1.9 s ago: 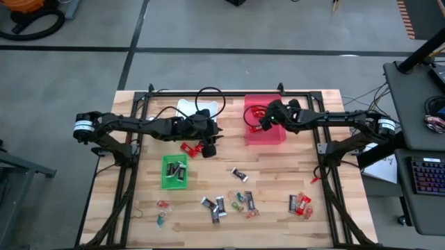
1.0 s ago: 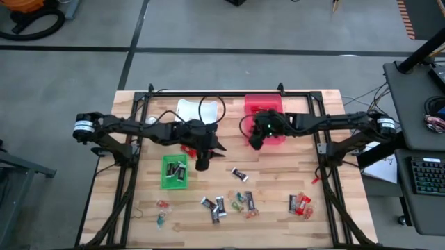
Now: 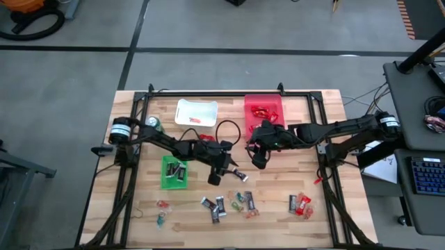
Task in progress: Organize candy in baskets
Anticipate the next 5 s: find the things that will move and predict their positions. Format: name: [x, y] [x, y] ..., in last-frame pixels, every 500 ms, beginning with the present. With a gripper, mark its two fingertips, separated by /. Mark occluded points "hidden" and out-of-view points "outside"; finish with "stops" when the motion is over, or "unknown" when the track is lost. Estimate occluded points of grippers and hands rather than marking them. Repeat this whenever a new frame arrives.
dark brown chocolate bar: [239, 174] [239, 174] [239, 174] [237, 170] [235, 165] [214, 162] [187, 167] [177, 171] stops
robot's left gripper: [237, 167]/[236, 173] [241, 167]/[238, 175] [240, 170]/[238, 176] [239, 172]/[238, 173] [238, 168]/[238, 168] [215, 160]/[215, 160] [180, 168]/[180, 168] [171, 171]/[171, 171] [173, 168]/[173, 173] [186, 162]/[185, 166] [195, 155]/[194, 158]
robot's right gripper: [246, 147]/[247, 143] [246, 148]/[247, 144] [246, 148]/[247, 144] [246, 148]/[247, 144] [246, 142]/[247, 138] [245, 134]/[247, 130] [244, 132]/[246, 128] [244, 132]/[246, 128] [244, 132]/[246, 128] [239, 134]/[240, 129] [240, 131]/[241, 127]

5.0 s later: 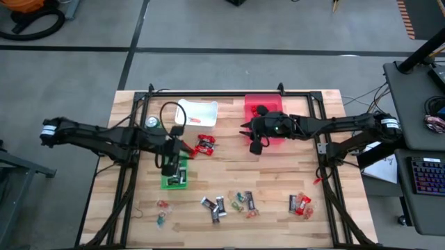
robot's left gripper: [195, 155]/[194, 158] [191, 147]/[191, 150] [192, 146]/[193, 150] [199, 145]/[200, 152] [206, 149]/[206, 156] [206, 153]/[206, 160] [209, 152]/[209, 160] [209, 154]/[210, 161] [203, 157]/[203, 164] stops
robot's right gripper: [240, 131]/[241, 127] [242, 127]/[243, 124] [243, 129]/[245, 125] [243, 129]/[245, 125] [243, 133]/[245, 129] [243, 132]/[244, 128] [238, 128]/[239, 123] [240, 138]/[241, 134] [252, 171]/[252, 167] [247, 180]/[248, 176] [239, 192]/[240, 188]

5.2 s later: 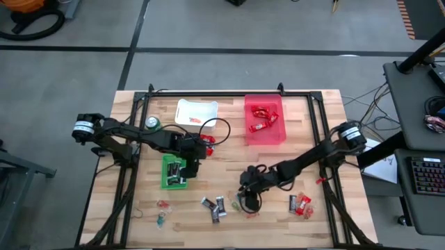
teal hard candy in clear wrapper: [241, 198] [238, 167] [235, 137] [232, 106] [215, 104] [207, 108] [207, 114] [207, 119] stops
robot's left gripper: [201, 156]/[200, 164] [202, 156]/[202, 163] [199, 149]/[198, 156] [189, 119]/[189, 128] [174, 112]/[179, 117] [170, 122]/[176, 126] [171, 122]/[176, 125] [177, 123]/[181, 128] [191, 145]/[192, 151] [194, 148]/[195, 154] [194, 139]/[196, 145]
robot's right gripper: [238, 195]/[238, 191] [236, 191]/[236, 188] [229, 173]/[229, 173] [230, 105]/[230, 105] [214, 99]/[214, 99] [205, 105]/[205, 105] [205, 108]/[208, 106] [215, 128]/[216, 124] [216, 161]/[217, 156] [204, 157]/[205, 151] [204, 155]/[206, 148]

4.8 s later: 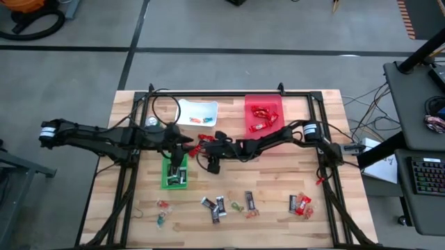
red wrapped candy bar: [204, 149] [204, 149] [204, 153] [218, 150] [249, 129] [269, 110] stops
robot's left gripper: [194, 141]/[196, 148] [195, 140]/[198, 146] [201, 138]/[203, 145] [200, 143]/[201, 151] [201, 142]/[203, 150] [203, 142]/[205, 150] [202, 147]/[204, 154] [200, 146]/[202, 153] [196, 140]/[198, 147] [195, 133]/[197, 141] [194, 132]/[196, 140]
robot's right gripper: [203, 155]/[204, 148] [205, 154]/[207, 149] [206, 155]/[206, 154] [220, 157]/[221, 156] [255, 126]/[256, 125] [269, 112]/[273, 110] [254, 124]/[259, 121] [239, 139]/[242, 134] [222, 148]/[224, 142] [208, 150]/[209, 145] [211, 146]/[212, 143]

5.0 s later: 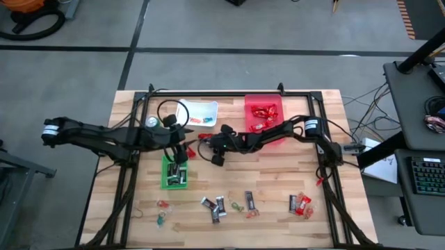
dark brown chocolate bar: [207, 144] [209, 147] [219, 145] [218, 147] [217, 149] [217, 149] hidden hidden hidden hidden [176, 174]
robot's left gripper: [194, 132]/[196, 140] [197, 138]/[199, 146] [201, 137]/[203, 145] [210, 142]/[211, 151] [218, 145]/[218, 153] [217, 148]/[217, 149] [184, 155]/[184, 155] [185, 173]/[185, 173] [184, 165]/[184, 167] [184, 160]/[184, 163] [193, 157]/[193, 160]
robot's right gripper: [211, 146]/[212, 143] [214, 149]/[214, 149] [224, 149]/[224, 149] [221, 150]/[221, 150] [221, 152]/[221, 152] [221, 154]/[221, 151] [221, 155]/[221, 146] [221, 156]/[222, 148] [221, 157]/[222, 149] [222, 159]/[223, 152] [247, 184]/[250, 177]

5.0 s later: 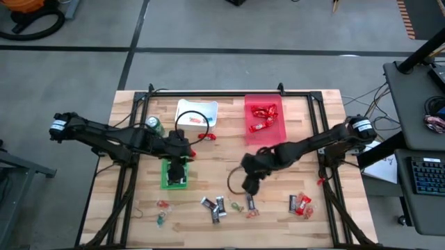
pink hard candy in clear wrapper: [300, 197] hidden hidden hidden hidden hidden hidden [208, 112] [207, 115] [206, 118] [206, 119]
robot's left gripper: [193, 157]/[193, 160] [194, 156]/[194, 159] [194, 156]/[194, 160] [194, 156]/[194, 160] [195, 156]/[195, 160] [197, 153]/[198, 156] [189, 151]/[190, 154] [184, 151]/[185, 154] [184, 152]/[186, 155] [196, 151]/[197, 154] [207, 144]/[208, 149]
robot's right gripper: [247, 184]/[250, 177] [290, 197]/[297, 193] [299, 199]/[306, 196] [298, 189]/[299, 189] [281, 162]/[281, 162] [247, 144]/[247, 144] [221, 112]/[221, 112] [206, 111]/[206, 111] [207, 116]/[209, 112] [221, 138]/[222, 133] [231, 146]/[233, 140]

